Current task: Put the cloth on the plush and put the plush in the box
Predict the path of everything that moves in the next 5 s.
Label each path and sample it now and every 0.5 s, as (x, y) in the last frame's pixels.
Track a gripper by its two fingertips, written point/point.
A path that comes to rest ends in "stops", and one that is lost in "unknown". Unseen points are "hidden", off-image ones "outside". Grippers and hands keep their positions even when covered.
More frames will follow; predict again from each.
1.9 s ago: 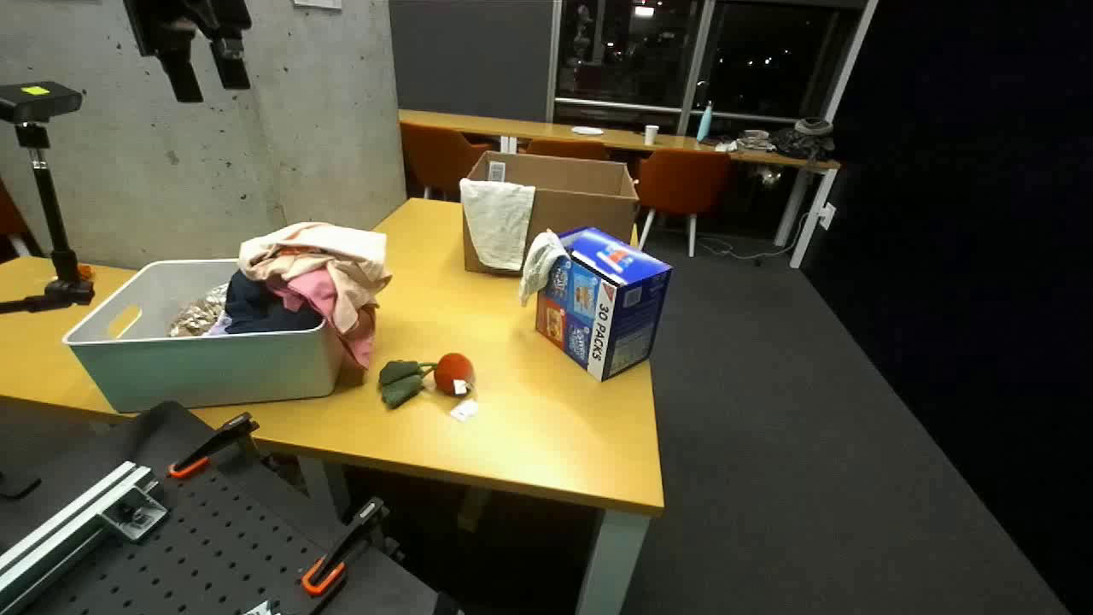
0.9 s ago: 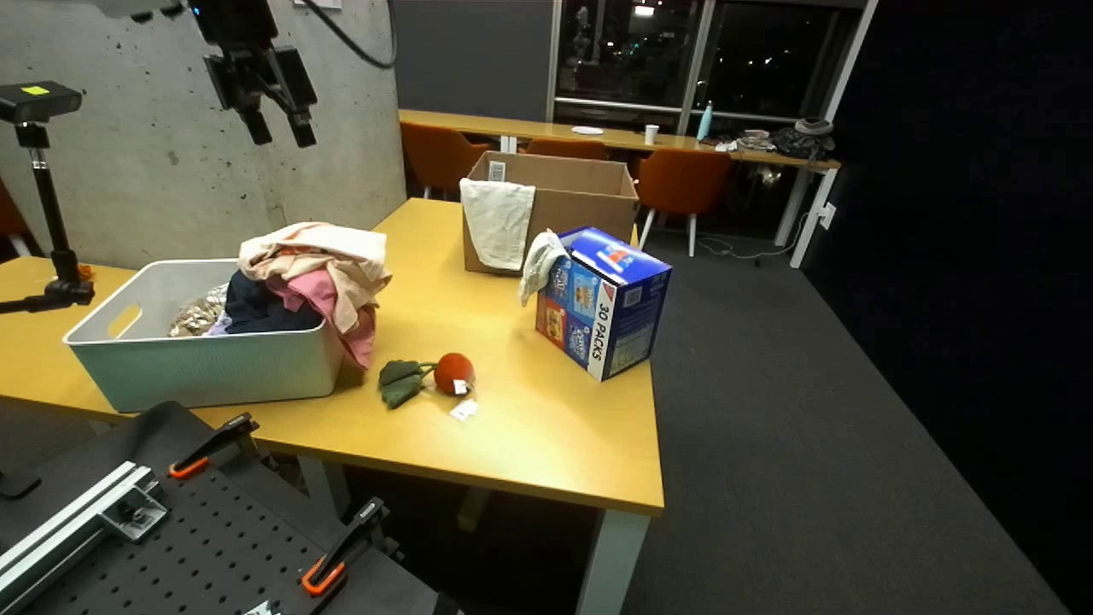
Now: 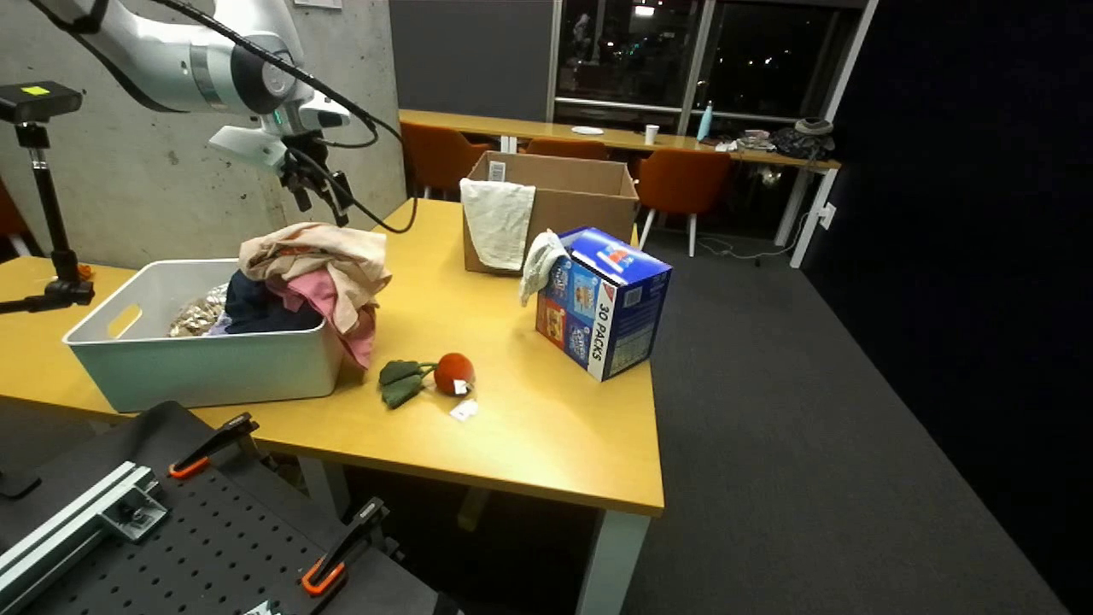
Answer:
peach printed T-shirt: (321, 261) (321, 263) (322, 261) (325, 259) (333, 257) (331, 280) (345, 332) (427, 386) stops
gripper: (343, 224)/(308, 210) (335, 248)/(306, 231) (328, 240)/(318, 234) (335, 215)/(333, 214) (355, 199)/(353, 198) (303, 241)/(302, 239) (355, 265)/(354, 263) (430, 261)/(429, 259) (437, 259)/(435, 257) (437, 235)/(427, 229) (444, 245)/(414, 231)

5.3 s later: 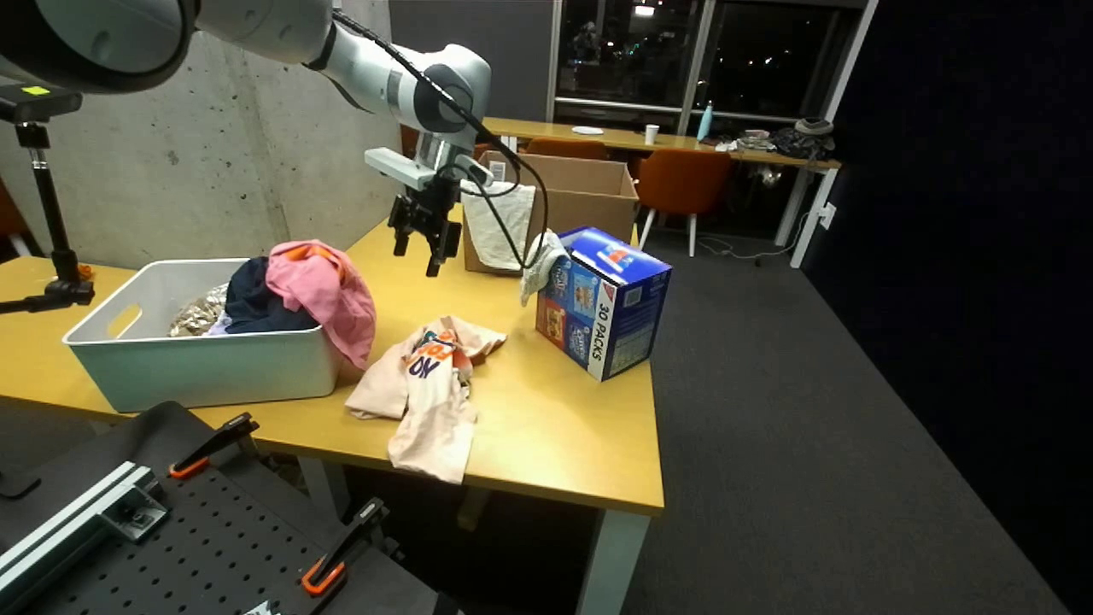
peach printed T-shirt: (427, 389) (427, 389) (427, 389) (427, 389) (427, 390) (427, 392) (427, 393) (427, 387) (443, 367) (475, 314) (535, 262)
gripper: (431, 277)/(401, 259) (426, 325)/(412, 301) (408, 347)/(405, 323) (435, 349)/(433, 325) (450, 357)/(446, 334) (447, 367)/(443, 344) (444, 370)/(439, 350) (442, 363)/(439, 354) (450, 332)/(449, 329) (479, 264)/(478, 263) (547, 186)/(546, 189)

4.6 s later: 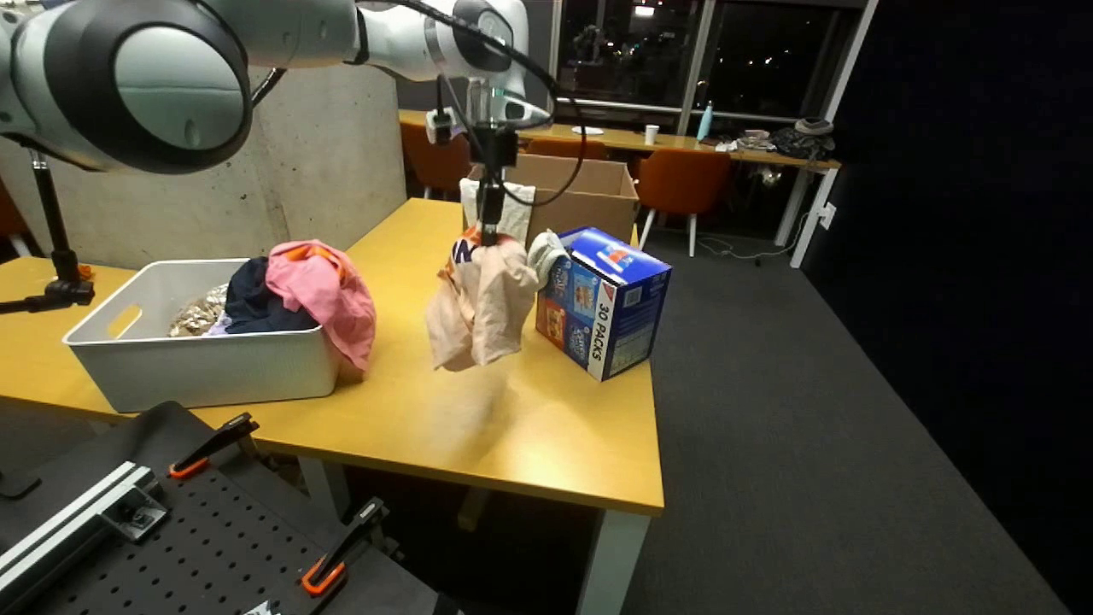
peach printed T-shirt: (482, 302) (549, 252) (596, 210) (599, 190) (591, 203) (591, 227) (596, 239) (603, 242) stops
gripper: (489, 248)/(489, 247) (559, 176)/(558, 178) (591, 150)/(587, 153) (595, 129)/(590, 132) (590, 148)/(584, 151) (597, 175)/(590, 178) (614, 190)/(607, 193) (634, 194)/(627, 198) (633, 195)/(627, 199) (618, 191)/(613, 195) (612, 189)/(606, 194)

